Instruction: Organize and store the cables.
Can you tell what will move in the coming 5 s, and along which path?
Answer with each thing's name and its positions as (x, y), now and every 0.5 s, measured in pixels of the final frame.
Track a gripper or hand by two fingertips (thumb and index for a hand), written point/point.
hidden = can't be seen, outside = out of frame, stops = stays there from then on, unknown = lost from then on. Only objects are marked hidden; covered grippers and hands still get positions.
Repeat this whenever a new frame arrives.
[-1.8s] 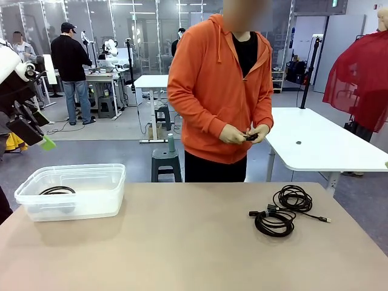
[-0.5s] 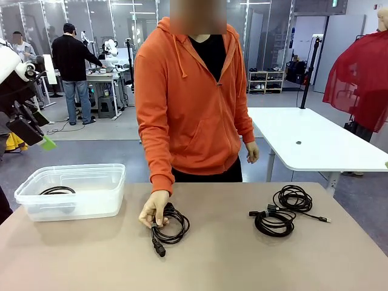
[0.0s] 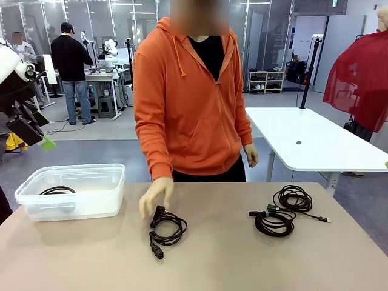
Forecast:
thin black USB cable: (295, 201) (295, 201) (295, 201) (295, 201) (296, 203) (287, 190) (270, 161) (240, 124) (224, 113) stops
hand on the left: (166, 207)/(150, 218) (222, 160)/(219, 165) (180, 179)/(176, 184) (184, 165)/(181, 171) (183, 161)/(181, 167) (180, 168)/(178, 173) (180, 172)/(178, 177) (198, 139)/(204, 152) (209, 102)/(224, 126) (215, 106)/(220, 126) (221, 110)/(215, 126)
hand on the right: (250, 164)/(252, 167) (253, 165)/(256, 170) (253, 173)/(254, 177) (262, 166)/(267, 171) (280, 193)/(290, 199) (273, 183)/(280, 187) (262, 155)/(270, 155) (237, 114)/(244, 122) (229, 104)/(231, 115) (236, 101)/(227, 109) (242, 98)/(223, 103)
robot's left gripper: (49, 147)/(46, 124) (50, 147)/(47, 125) (93, 153)/(93, 131) (137, 152)/(139, 133) (152, 164)/(156, 145) (152, 164)/(156, 146) (152, 164)/(156, 146) (165, 168)/(156, 152) (165, 182)/(142, 173) (167, 200)/(141, 193) (168, 195)/(142, 190)

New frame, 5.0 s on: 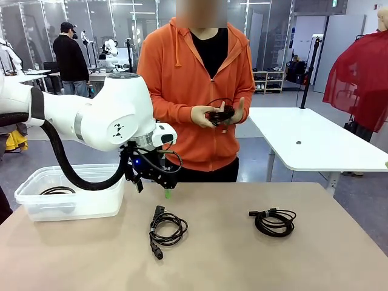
black coiled power cord: (167, 230) (167, 230) (167, 230) (167, 230) (167, 230) (167, 230) (164, 230) (166, 231) (161, 215) (158, 211) (157, 210)
thin black USB cable: (221, 115) (222, 113) (225, 109) (224, 107) (227, 103) (223, 99) (223, 96) (221, 93) (224, 92) (232, 93) (230, 90)
hand on the left: (221, 110)/(215, 126) (219, 108)/(217, 123) (218, 104)/(219, 121) (218, 102)/(219, 118) (219, 96)/(221, 111) (215, 89)/(221, 105) (213, 88)/(220, 103) (206, 90)/(217, 101) (208, 87)/(223, 99) (212, 89)/(225, 101) (210, 86)/(227, 97)
hand on the right: (242, 98)/(223, 103) (243, 97)/(226, 100) (248, 93)/(227, 95) (249, 91)/(228, 91) (251, 91)/(224, 90) (248, 90)/(227, 86) (249, 89)/(229, 82) (248, 84)/(225, 75) (250, 84)/(228, 79) (260, 87)/(239, 80) (254, 83)/(235, 81)
robot's left gripper: (168, 195)/(142, 190) (167, 205)/(138, 204) (164, 217)/(135, 220) (162, 225)/(134, 230) (162, 230)/(135, 234) (154, 235)/(146, 236) (153, 234)/(145, 235) (153, 234)/(149, 234) (150, 216)/(145, 216) (145, 212)/(140, 211) (146, 211)/(141, 211)

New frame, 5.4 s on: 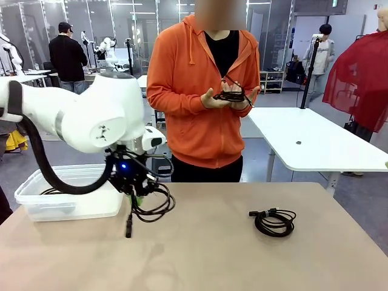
black coiled power cord: (151, 205) (106, 176) (59, 165) (52, 168) (52, 168) (50, 163) (53, 171) (53, 179) (53, 182) stops
thin black USB cable: (232, 95) (240, 105) (239, 105) (237, 101) (231, 108) (227, 106) (231, 107) (233, 108) (232, 112) (231, 116) (230, 116)
hand on the left: (212, 89)/(229, 102) (218, 104)/(232, 118) (230, 101)/(235, 116) (230, 100)/(234, 112) (228, 103)/(229, 117) (222, 101)/(226, 115) (227, 101)/(227, 115) (231, 101)/(229, 115) (231, 106)/(228, 117) (229, 111)/(225, 120) (227, 115)/(223, 122)
hand on the right: (259, 87)/(238, 83) (252, 95)/(240, 94) (253, 96)/(238, 99) (253, 86)/(239, 93) (243, 95)/(238, 96) (239, 93)/(234, 99) (241, 98)/(234, 100) (243, 101)/(234, 102) (244, 106)/(233, 107) (241, 110)/(231, 112) (239, 114)/(228, 117)
robot's left gripper: (139, 203)/(134, 202) (95, 176)/(90, 175) (49, 163)/(44, 163) (43, 166)/(38, 165) (44, 167)/(39, 166) (41, 161)/(36, 160) (44, 169)/(40, 168) (45, 180)/(40, 180) (48, 185)/(36, 184) (51, 178)/(29, 176) (51, 176)/(26, 174)

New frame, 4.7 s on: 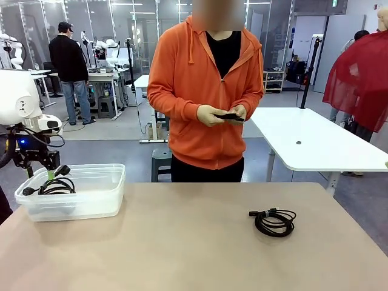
thin black USB cable: (230, 117) (230, 115) (231, 114) (239, 114) (254, 110) (269, 105) (280, 103) (278, 111) (243, 115) (224, 119) (222, 121)
hand on the left: (227, 112)/(224, 121) (227, 117)/(222, 122) (232, 118)/(229, 123) (249, 121)/(246, 126) (267, 128)/(265, 130) (285, 134)/(285, 134) (297, 133)/(298, 132) (282, 104)/(279, 109) (243, 103)/(241, 110) (220, 107)/(217, 114) (218, 108)/(216, 114)
hand on the right: (239, 112)/(230, 113) (238, 115)/(227, 119) (228, 110)/(229, 117) (243, 110)/(235, 112) (259, 104)/(252, 107) (275, 98)/(269, 103) (288, 94)/(283, 100) (289, 99)/(281, 103) (248, 101)/(246, 105) (222, 105)/(226, 113) (222, 106)/(226, 115)
robot's left gripper: (52, 177)/(28, 174) (51, 176)/(25, 174) (51, 177)/(26, 175) (51, 177)/(26, 175) (55, 174)/(30, 171) (61, 170)/(36, 165) (69, 184)/(49, 170) (83, 199)/(74, 176) (83, 204)/(74, 181) stops
robot's right gripper: outside outside outside outside outside outside outside outside outside outside/(380, 171) (324, 156)/(308, 172)

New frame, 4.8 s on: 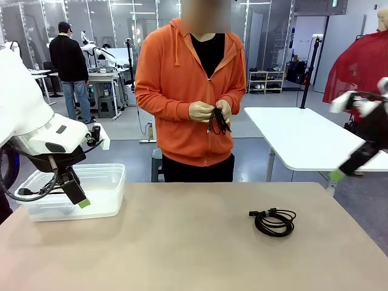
thin black USB cable: (218, 121) (227, 122) (233, 123) (237, 124) (236, 119) (235, 117) (236, 118) (235, 119) (236, 114) (236, 110) (237, 111)
small grey cable tie: hidden hidden hidden (238, 110) (241, 106) (242, 106) (243, 110) (241, 112) (242, 106) (243, 99) (243, 99)
hand on the left: (214, 108)/(212, 115) (225, 107)/(222, 113) (231, 109)/(230, 111) (233, 111)/(236, 108) (238, 103)/(241, 109) (239, 103)/(242, 109) (240, 108)/(242, 114) (240, 110)/(241, 116) (241, 103)/(242, 109) (241, 97)/(243, 101) (241, 97)/(242, 102)
hand on the right: (218, 105)/(222, 115) (229, 107)/(232, 115) (236, 109)/(238, 115) (240, 110)/(241, 114) (243, 105)/(243, 109) (242, 102)/(242, 109) (241, 107)/(244, 113) (241, 110)/(243, 116) (243, 104)/(243, 109) (244, 98)/(243, 103) (244, 98)/(243, 104)
robot's left gripper: (83, 205)/(75, 181) (83, 205)/(75, 181) (83, 204)/(75, 180) (69, 185)/(62, 161) (46, 181)/(40, 156) (2, 164)/outside (5, 166)/outside stops
robot's right gripper: (352, 162)/(334, 177) (306, 153)/(291, 169) (307, 151)/(292, 168) (305, 152)/(290, 167) (287, 159)/(278, 175) (279, 170)/(273, 187) (272, 186)/(272, 203) (273, 187)/(273, 204) (268, 194)/(273, 213) (267, 199)/(273, 217) (264, 201)/(270, 219)

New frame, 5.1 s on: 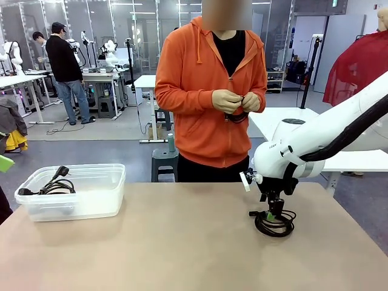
thin black USB cable: (237, 112) (235, 106) (237, 104) (237, 105) (236, 107) (236, 109) hidden hidden hidden hidden hidden
black coiled cable with grey strap: (274, 222) (274, 222) (274, 222) (274, 212) (274, 202) (274, 192) (245, 197) (212, 204) (201, 212) (194, 221) (192, 229)
small grey cable tie: (242, 99) (241, 92) (241, 89) hidden hidden hidden hidden hidden hidden hidden hidden
hand on the left: (241, 97)/(242, 102) (240, 90)/(241, 94) (239, 85)/(241, 90) (240, 88)/(242, 92) (241, 91)/(242, 95) (241, 93)/(242, 98) outside outside outside (238, 119)/(237, 124) outside
hand on the right: (244, 98)/(243, 104) (242, 92)/(243, 98) (241, 87)/(243, 93) (242, 89)/(243, 95) (243, 91)/(244, 97) (244, 93)/(244, 99) outside outside outside outside outside
robot's right gripper: (264, 202)/(270, 219) (263, 205)/(270, 221) (265, 211)/(268, 218) (266, 212)/(267, 214) (267, 209)/(269, 212) (266, 186)/(268, 188) (244, 186)/(245, 188) (210, 195)/(210, 198) (202, 203)/(201, 205) (195, 211)/(194, 214) (193, 220)/(192, 223)

